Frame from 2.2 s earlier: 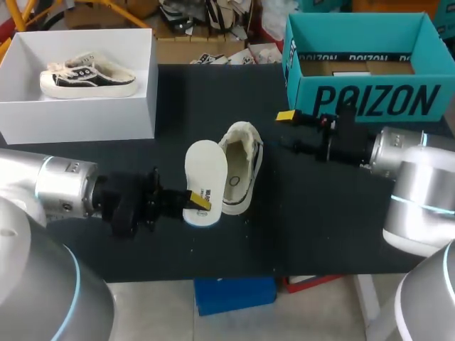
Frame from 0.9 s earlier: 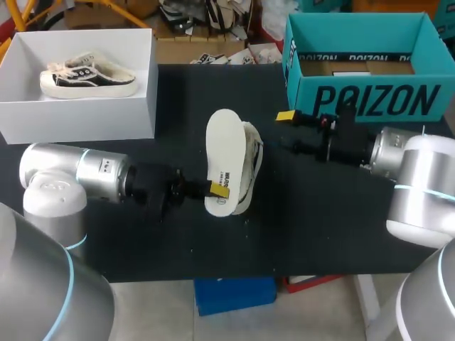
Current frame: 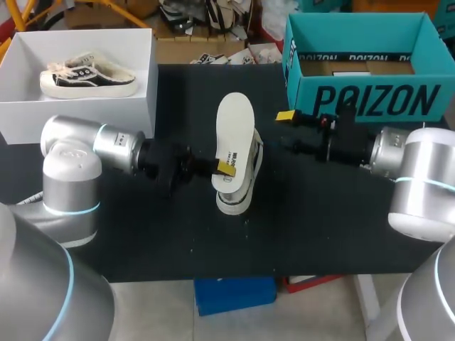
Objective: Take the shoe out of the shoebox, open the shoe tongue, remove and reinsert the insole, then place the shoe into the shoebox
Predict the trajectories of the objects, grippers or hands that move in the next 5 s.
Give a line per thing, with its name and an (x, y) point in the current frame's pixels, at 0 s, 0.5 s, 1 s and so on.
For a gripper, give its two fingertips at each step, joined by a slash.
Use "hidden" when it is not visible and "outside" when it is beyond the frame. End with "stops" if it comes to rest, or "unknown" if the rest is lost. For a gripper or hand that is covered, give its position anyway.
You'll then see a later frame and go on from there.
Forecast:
robot's left gripper: (234, 174)/(234, 175) (234, 173)/(234, 174) (234, 172)/(234, 174) (234, 172)/(234, 174) (234, 172)/(234, 174) (224, 166)/(219, 173) (214, 162)/(198, 163) (218, 167)/(195, 153) (225, 164)/(192, 151) (236, 165)/(197, 153) (240, 167)/(201, 156)
robot's right gripper: (277, 117)/(278, 139) (270, 118)/(272, 138) (252, 121)/(256, 139) (240, 123)/(243, 135) (235, 134)/(236, 135) stops

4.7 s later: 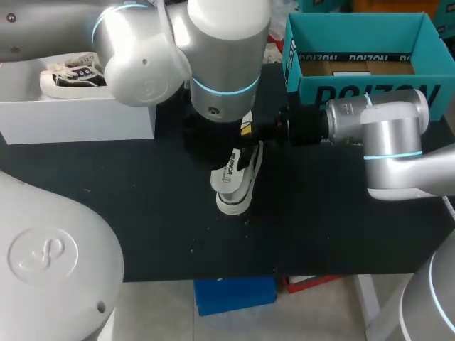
robot's left gripper: (238, 168)/(198, 156) (241, 168)/(202, 157) (246, 150)/(208, 139) (249, 123)/(212, 113) (249, 100)/(213, 93) (254, 102)/(218, 95) (252, 122)/(215, 114) (249, 148)/(211, 138) (244, 169)/(204, 159) (238, 159)/(200, 154) (227, 159)/(190, 156)

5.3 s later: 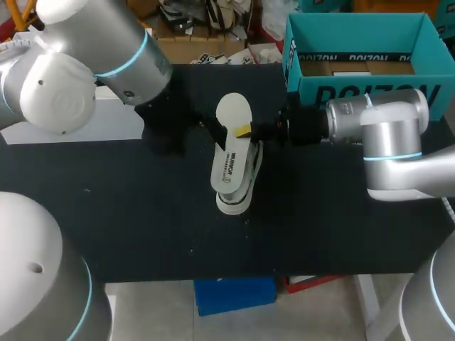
white insole: (232, 142) (232, 142) (232, 142) (232, 142) (232, 142) (232, 142) (232, 142) (232, 142) (231, 142) (231, 141) (221, 160)
robot's left gripper: (225, 148)/(189, 154) (215, 131)/(188, 153) (208, 127)/(189, 154) (202, 130)/(192, 158) (202, 133)/(193, 156) (203, 130)/(202, 151) (219, 136)/(219, 149) (226, 141)/(226, 150) (232, 143)/(232, 147) (234, 144)/(234, 145) (224, 160)/(223, 161)
robot's right gripper: (235, 134)/(235, 135) (235, 134)/(235, 135) (235, 134)/(235, 135) (235, 134)/(235, 135) (235, 134)/(235, 135) (235, 134)/(235, 135) (235, 134)/(235, 135) (235, 134)/(235, 135) (235, 134)/(235, 135) (235, 133)/(235, 134) (241, 125)/(247, 141)

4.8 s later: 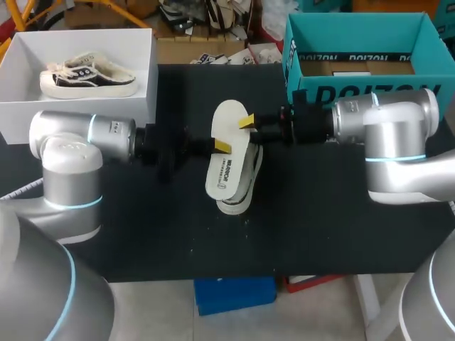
white insole: (228, 149) (211, 178) (201, 204) (198, 215) (203, 211) (214, 202) (221, 194) (228, 184) (232, 179) (234, 177) (235, 175)
robot's left gripper: (231, 150)/(231, 151) (215, 178)/(214, 179) (202, 205)/(201, 206) (201, 218)/(199, 219) (206, 211)/(204, 212) (217, 205)/(215, 206) (223, 196)/(221, 197) (230, 184)/(229, 185) (238, 177)/(236, 178) (243, 170)/(239, 175) (238, 172)/(229, 180)
robot's right gripper: (238, 126)/(240, 136) (251, 128)/(262, 150) (268, 141)/(283, 163) (280, 155)/(299, 179) stops

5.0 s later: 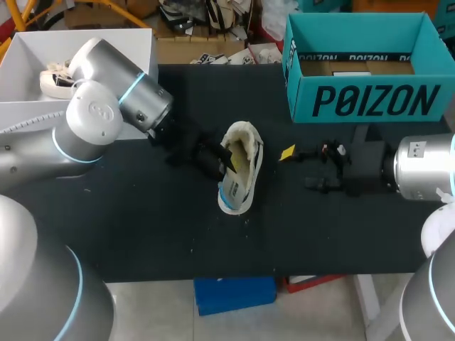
white insole: (235, 175) (235, 175) (237, 175) (239, 171) (240, 167) (241, 165) stops
robot's left gripper: (238, 172)/(229, 180) (234, 184)/(226, 190) (231, 191)/(229, 192) (235, 185)/(233, 186) (238, 180)/(236, 181) (243, 172)/(241, 173) (247, 169)/(237, 176) (244, 180)/(238, 183) (240, 181)/(239, 182) (240, 193)/(238, 194) (246, 185)/(233, 191)

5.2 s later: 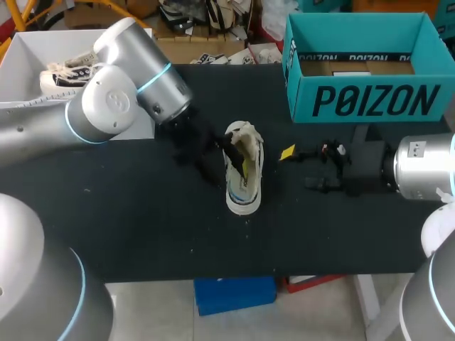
robot's left gripper: (245, 177)/(224, 186) (235, 186)/(232, 187) (235, 193)/(235, 193) (239, 194)/(239, 194) (247, 194)/(247, 194) (237, 147)/(237, 147) (234, 130)/(234, 130) (243, 130)/(243, 130) (244, 153)/(244, 153) (241, 143)/(241, 143) (211, 140)/(209, 142)

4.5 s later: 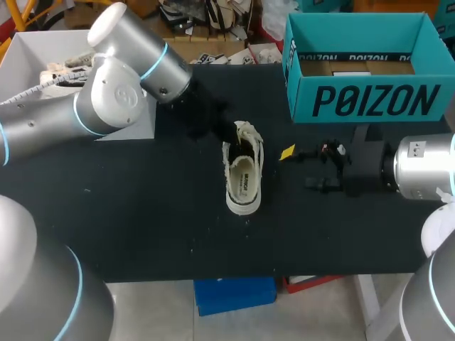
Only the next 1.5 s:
robot's left gripper: (241, 143)/(241, 143) (211, 140)/(209, 142) (211, 134)/(191, 153) (204, 122)/(184, 153)

